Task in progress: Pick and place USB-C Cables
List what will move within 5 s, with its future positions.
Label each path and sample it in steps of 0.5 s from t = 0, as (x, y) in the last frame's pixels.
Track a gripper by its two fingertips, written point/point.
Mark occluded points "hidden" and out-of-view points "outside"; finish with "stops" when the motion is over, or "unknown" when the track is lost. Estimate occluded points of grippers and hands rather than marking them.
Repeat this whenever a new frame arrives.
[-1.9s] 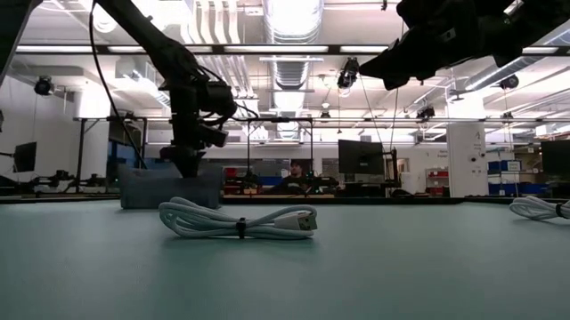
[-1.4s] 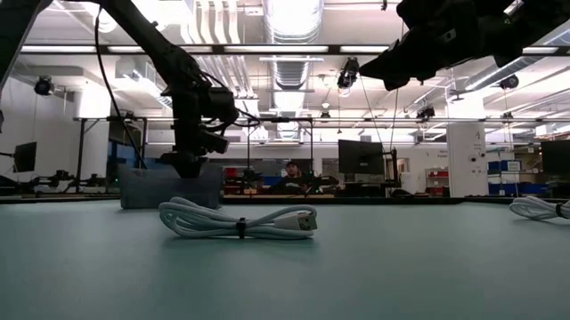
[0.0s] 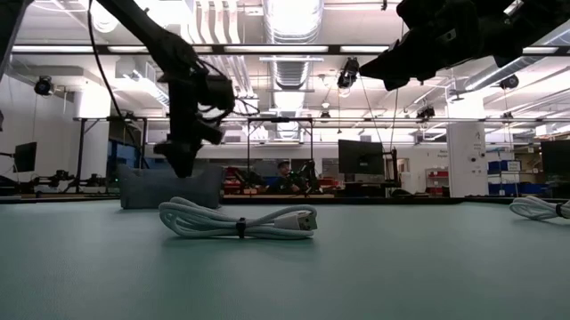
white coiled USB cable: (545, 209) (545, 209) (545, 209) (545, 209) (545, 209) (545, 209) (543, 209) (540, 210) (517, 201) (410, 146) (321, 47)
robot's left gripper: (189, 173)/(185, 177) (213, 114)/(211, 118) (218, 94)/(213, 94) (229, 43)/(220, 37) (227, 37)/(217, 31) (224, 44)/(213, 39) (225, 46)/(216, 42) (226, 46)/(217, 42) (230, 43)/(222, 39) (258, 33)/(253, 28) outside
robot's right gripper: (362, 69)/(362, 69) (358, 60)/(358, 60) (356, 53)/(356, 53) (389, 43)/(389, 43) (520, 142)/(520, 142) outside (568, 193)/outside (563, 216)/(568, 214) (531, 210)/(531, 210) (385, 147)/(385, 148) (307, 34)/(306, 35)

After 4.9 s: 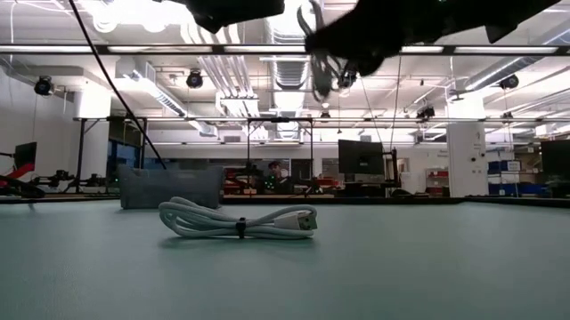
white coiled USB cable: (324, 50) (306, 34) (301, 24) (300, 24) (299, 24) (284, 25) (236, 51) (197, 85) (175, 120) (174, 146) (179, 162)
robot's left gripper: (276, 3)/outside outside outside outside outside outside (241, 23)/(241, 23) (212, 68)/(212, 68) (188, 119)/(188, 119) (183, 146)/(183, 146) (193, 159)/(193, 159)
robot's right gripper: (312, 47)/(312, 48) (299, 16)/(299, 17) outside outside/(294, 0) (294, 0)/(293, 4) outside outside outside outside/(344, 8) (353, 2)/(345, 12) (354, 4)/(346, 14)

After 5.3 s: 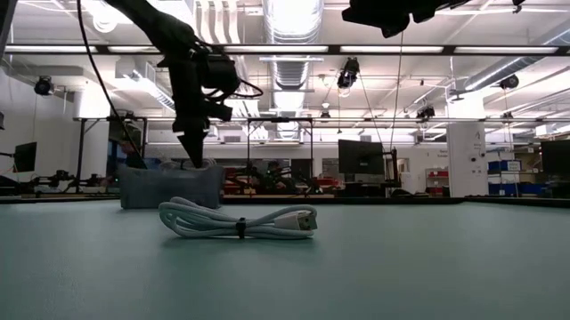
white coiled USB cable: (185, 167) (184, 177) (181, 184) stops
robot's left gripper: (200, 163)/(199, 163) (198, 177)/(198, 177) (196, 183)/(196, 184) (196, 183)/(196, 184) (204, 153)/(204, 154) (218, 100)/(219, 99) (214, 75)/(213, 71) (221, 109)/(220, 104) (238, 162)/(236, 158) (242, 174)/(240, 170) (243, 183)/(232, 175)
robot's right gripper: (354, 6)/(346, 16) (355, 6)/(347, 16) (355, 6)/(347, 16) (355, 6)/(347, 16) (355, 7)/(347, 17) (354, 6)/(347, 16) outside/(343, 5) outside outside stops

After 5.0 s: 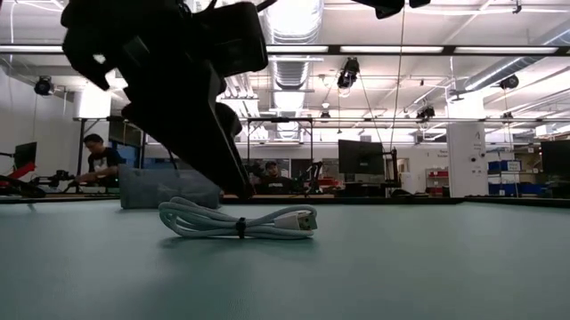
light blue coiled USB cable: (238, 221) (238, 221) (238, 221) (238, 221) (235, 216) (218, 178) (201, 114) (191, 105) (185, 123) (181, 134) (179, 144)
robot's left gripper: (243, 183)/(232, 175) (240, 205)/(228, 205) (235, 208)/(225, 208) (231, 210)/(224, 210) (218, 219)/(217, 219) (200, 183)/(198, 183) (189, 111)/(187, 110) (181, 106)/(180, 105) (179, 122)/(179, 122) (176, 133)/(175, 134) (174, 141)/(174, 141)
robot's right gripper: outside outside outside outside outside outside outside outside outside outside/(347, 4) outside/(347, 4)

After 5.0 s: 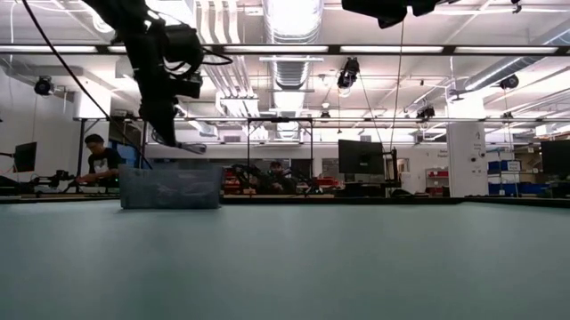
light blue coiled USB cable: (179, 144) (186, 157) (185, 166) (183, 173) (182, 179) stops
robot's left gripper: (174, 141)/(174, 141) (181, 151)/(181, 152) (181, 170)/(181, 170) (182, 178)/(181, 179) (181, 181)/(181, 182) (181, 181)/(181, 183) (181, 181)/(181, 183) (181, 181)/(181, 183) (180, 182)/(180, 183) (181, 181)/(181, 185) (185, 163)/(185, 168)
robot's right gripper: outside/(347, 4) outside/(347, 7) outside/(347, 7) outside/(347, 7) outside/(348, 7) outside/(348, 7) outside/(348, 8) outside/(348, 8) outside/(348, 8) outside/(348, 8) (360, 6)/(349, 13)

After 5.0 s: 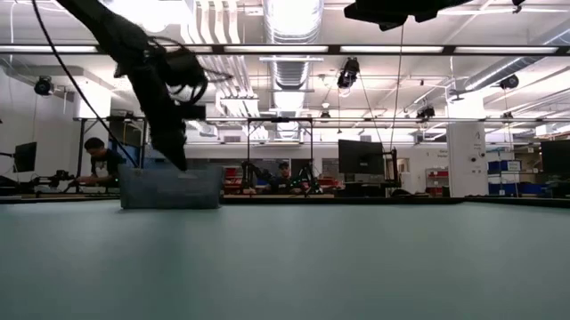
robot's left gripper: (185, 163)/(185, 168) (204, 92)/(204, 93) (191, 51)/(183, 45) (140, 9)/(139, 8) (130, 25)/(130, 25) (115, 18)/(115, 18) (122, 30)/(122, 30) (125, 37)/(125, 37) (125, 38)/(125, 38) (131, 63)/(131, 63) (131, 74)/(131, 74)
robot's right gripper: (360, 6)/(349, 13) (360, 40)/(351, 43) (374, 56)/(366, 59) (409, 46)/(399, 51) (413, 39)/(406, 43) (418, 28)/(411, 32) (429, 16)/(422, 20) (445, 15)/(438, 20) (457, 17)/(449, 22) (451, 43)/(443, 47) (448, 57)/(443, 59)

